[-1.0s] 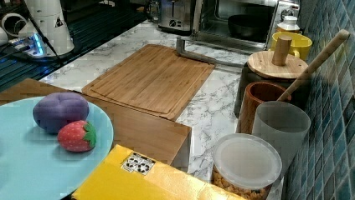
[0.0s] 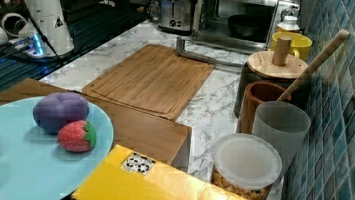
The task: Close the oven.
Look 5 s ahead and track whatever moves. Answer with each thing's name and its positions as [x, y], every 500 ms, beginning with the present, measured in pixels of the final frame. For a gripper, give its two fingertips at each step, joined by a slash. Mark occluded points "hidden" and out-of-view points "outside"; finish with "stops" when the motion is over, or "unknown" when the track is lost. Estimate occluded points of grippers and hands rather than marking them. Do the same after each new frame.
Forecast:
glass toaster oven door: [223, 46] [223, 46] [223, 46] [223, 46] [223, 46] [223, 46] [223, 46] [223, 46] [224, 41] [227, 30] [231, 23]
black robot gripper: outside outside [210, 38]/[204, 33] [211, 42]/[202, 37] [211, 49]/[200, 43] [212, 54]/[198, 49] [210, 53]/[196, 49] [211, 53]/[197, 49] [214, 44]/[200, 40] [219, 22]/[206, 17] outside

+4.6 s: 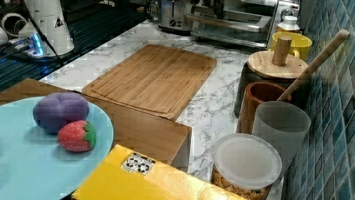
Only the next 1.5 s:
glass toaster oven door: [228, 28] [232, 21] [234, 17] [235, 15]

